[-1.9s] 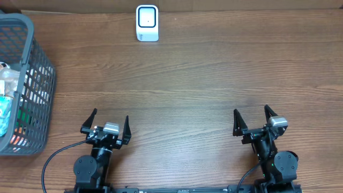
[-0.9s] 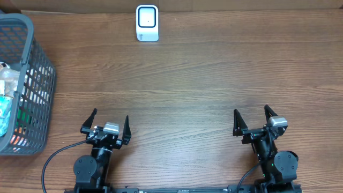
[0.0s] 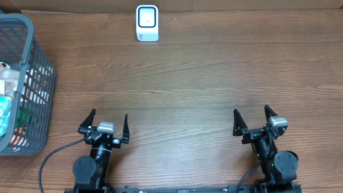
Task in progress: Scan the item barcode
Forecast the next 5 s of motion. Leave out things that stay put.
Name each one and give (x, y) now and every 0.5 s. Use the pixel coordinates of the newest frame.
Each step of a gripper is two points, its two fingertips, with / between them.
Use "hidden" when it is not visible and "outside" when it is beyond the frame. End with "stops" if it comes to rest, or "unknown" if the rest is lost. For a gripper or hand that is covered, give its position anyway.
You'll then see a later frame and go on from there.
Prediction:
robot's left gripper: (95, 110)/(125, 115) (89, 100)/(121, 104) (93, 73)/(125, 79) (106, 64)/(134, 67) (48, 57)/(78, 42) outside outside/(2, 92) (4, 132)/(19, 105) (21, 131)/(34, 109) (24, 130)/(35, 113) (26, 130)/(35, 115)

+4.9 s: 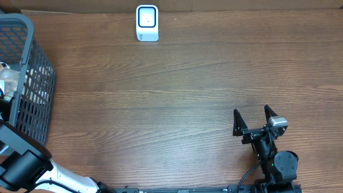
green-lidded jar: hidden hidden hidden (134, 49) (170, 67) (178, 73) (183, 79) (188, 84) stops
robot's left gripper: (26, 129)/(35, 114) outside (22, 43)/(36, 28) (126, 50)/(145, 48) (165, 66)/(182, 67) (172, 74)/(188, 75) (181, 82)/(196, 84) (181, 83)/(197, 85) (178, 78)/(198, 80) (173, 55)/(197, 55) (139, 32)/(164, 28)

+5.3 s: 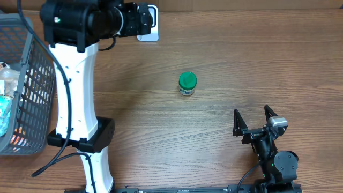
robot's left gripper: (123, 26)/(151, 21) (64, 21)/(95, 10) outside/(1, 21) outside outside/(5, 89) outside/(14, 93) outside/(18, 95) outside/(14, 103) (6, 103)/(8, 103) outside (4, 43)/(6, 42)

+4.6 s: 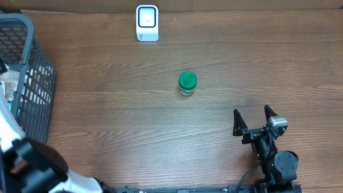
small teal tissue pack: hidden hidden hidden (148, 87) (165, 99) (169, 100) stops
robot's left gripper: outside (24, 44)/(26, 44) (117, 62)/(119, 61) (148, 80)/(150, 79) (154, 93)/(177, 89) (139, 62)/(165, 56) (18, 64)/(48, 41) outside outside/(12, 102) (2, 122)/(26, 114) (7, 116)/(15, 114)

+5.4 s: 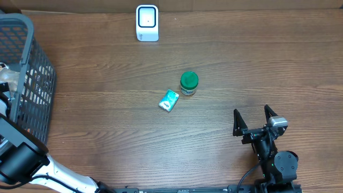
large teal wipes packet: hidden hidden (49, 57) (128, 80) (146, 93) (151, 96) stops
robot's left gripper: (12, 116)/(12, 116) outside (57, 48)/(57, 48) (141, 76)/(141, 76) (142, 85)/(164, 85) (128, 60)/(156, 58) (14, 68)/(42, 47) outside (0, 139)/(16, 119) (22, 143)/(36, 128) (30, 135)/(30, 134)

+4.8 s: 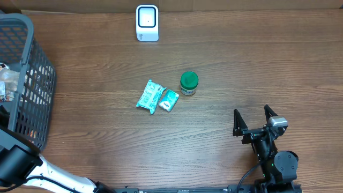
small orange tissue pack: (26, 137) (25, 137) hidden (100, 77) (122, 91) (130, 100) stops
robot's left gripper: (29, 135)/(30, 134) (10, 123)/(10, 123) outside (90, 60)/(90, 60) (126, 82)/(126, 82) (129, 90)/(129, 90) (126, 93)/(140, 87) (76, 49)/(95, 38) outside (8, 86)/(22, 66) (21, 89)/(33, 72)

